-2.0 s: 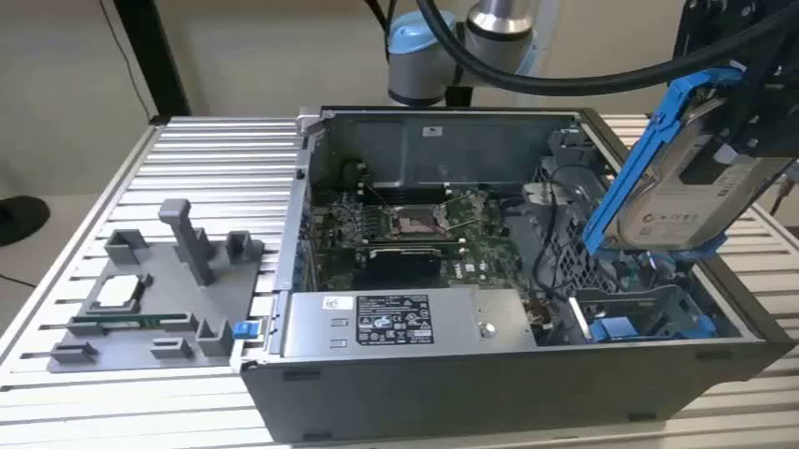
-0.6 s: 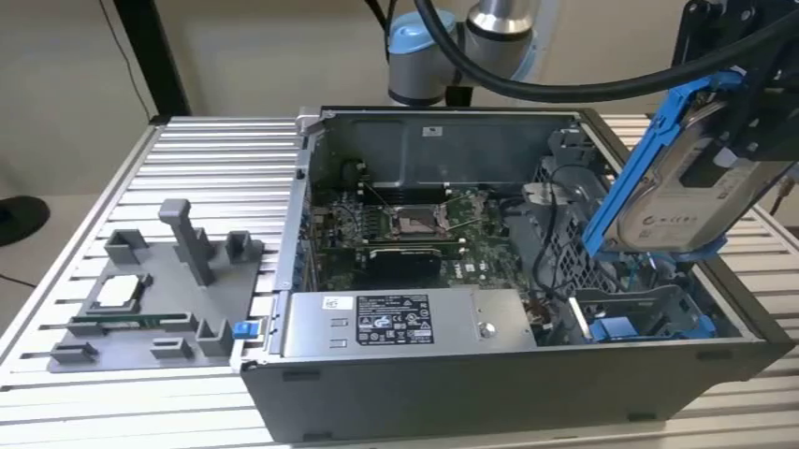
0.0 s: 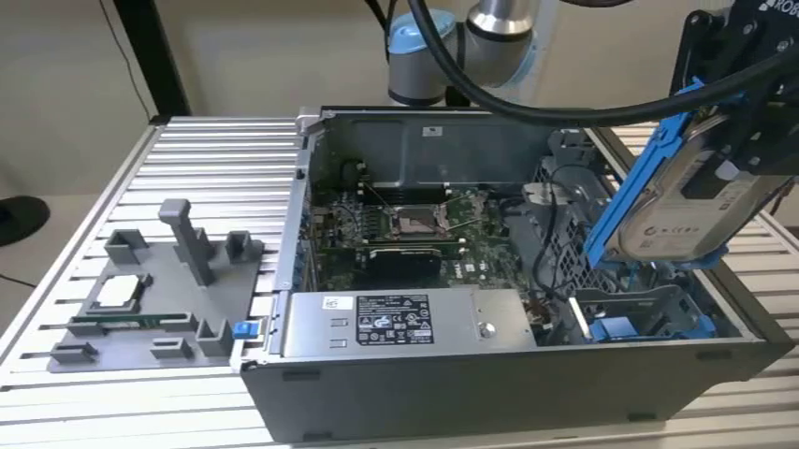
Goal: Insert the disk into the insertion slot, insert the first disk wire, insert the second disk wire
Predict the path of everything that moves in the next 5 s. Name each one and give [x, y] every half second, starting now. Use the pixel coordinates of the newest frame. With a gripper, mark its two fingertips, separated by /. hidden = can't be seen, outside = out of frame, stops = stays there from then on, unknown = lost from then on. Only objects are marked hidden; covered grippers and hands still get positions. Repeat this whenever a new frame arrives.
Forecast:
hard disk in blue caddy: [695, 185] [700, 193] [703, 200] [705, 205] [706, 209] [703, 213] [700, 217] [697, 222] [694, 226] [692, 230] [690, 233]
gripper: [682, 182]/[682, 182] [687, 193]/[687, 193] [692, 202]/[692, 202] [694, 207]/[694, 207] [695, 209]/[695, 209] [693, 211]/[693, 211] [690, 215]/[690, 215] [687, 220]/[687, 220] [683, 225]/[683, 225] [677, 232]/[677, 232] [674, 239]/[674, 239]

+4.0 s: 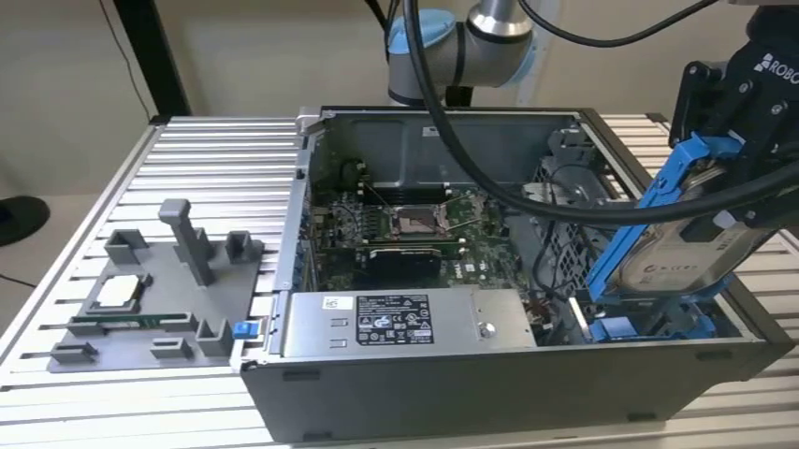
hard disk in blue caddy: [694, 226] [692, 230] [690, 233] [688, 237] [686, 241] [686, 244] [687, 247] [683, 249] [678, 252] [675, 254] [672, 257]
gripper: [683, 225]/[683, 225] [677, 232]/[677, 232] [674, 239]/[674, 239] [674, 241]/[674, 241] [674, 241]/[674, 241] [677, 241]/[677, 241] [678, 244]/[678, 244] [672, 246]/[672, 246] [668, 249]/[668, 249] [663, 251]/[663, 251] [659, 252]/[659, 252]

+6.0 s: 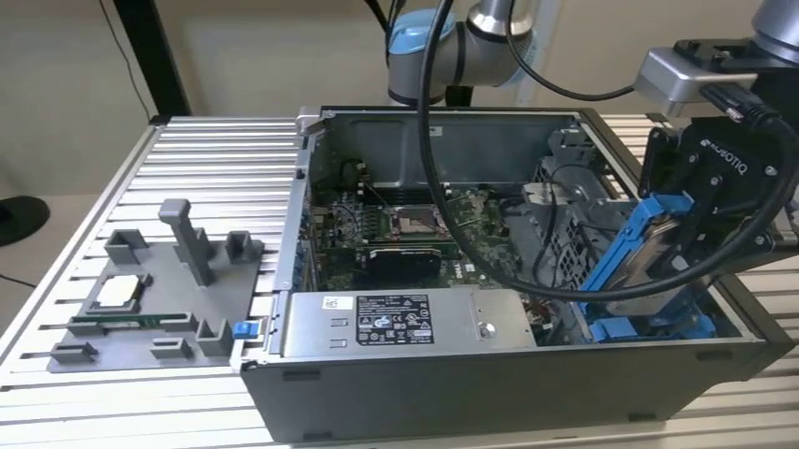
hard disk in blue caddy: [663, 267] [645, 292] [627, 318] [619, 328] stops
gripper: [650, 263]/[650, 263] [650, 263]/[650, 263] [658, 249]/[658, 249] [660, 247]/[660, 247] [658, 243]/[658, 243] [636, 197]/[693, 270] [630, 200]/[685, 272] [623, 203]/[676, 274] [622, 201]/[675, 272] [622, 192]/[673, 264] [624, 191]/[673, 265]

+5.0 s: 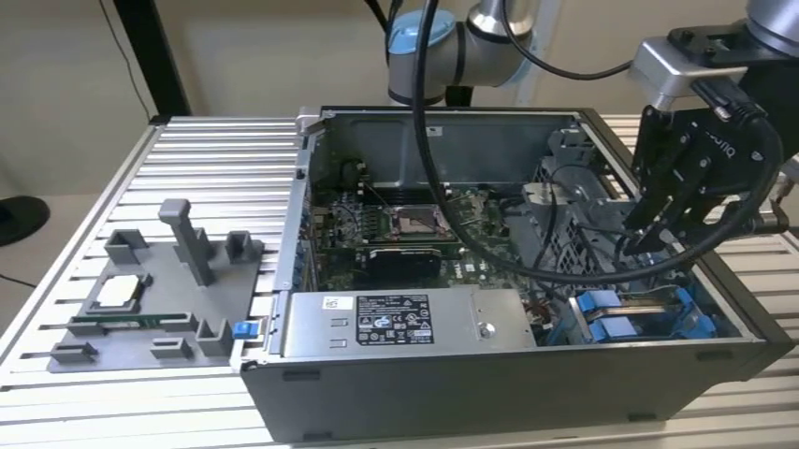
gripper: [624, 191]/[673, 265] [626, 192]/[675, 269] [625, 192]/[674, 269] [626, 194]/[675, 271] [626, 197]/[676, 275] [625, 199]/[674, 277] [639, 244]/[639, 244] [639, 244]/[639, 244] [639, 244]/[639, 244] [625, 199]/[674, 278] [624, 200]/[672, 278]

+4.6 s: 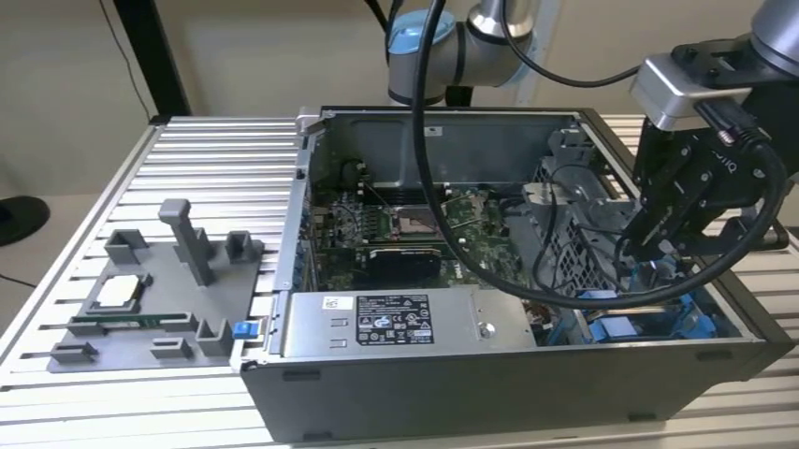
gripper: [625, 199]/[674, 278] [624, 200]/[672, 279] [637, 244]/[637, 244] [636, 242]/[636, 242] [637, 243]/[637, 243] [637, 243]/[637, 243] [639, 243]/[639, 243] [649, 245]/[649, 245] [656, 247]/[656, 247] [661, 251]/[661, 251] [661, 258]/[661, 258]

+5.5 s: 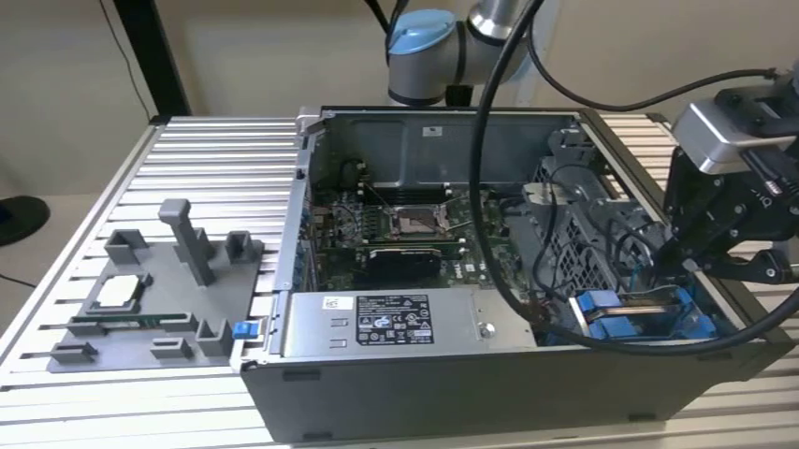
gripper: [665, 265]/[665, 265] [666, 272]/[666, 272] [665, 278]/[665, 278] [664, 283]/[664, 283] stops

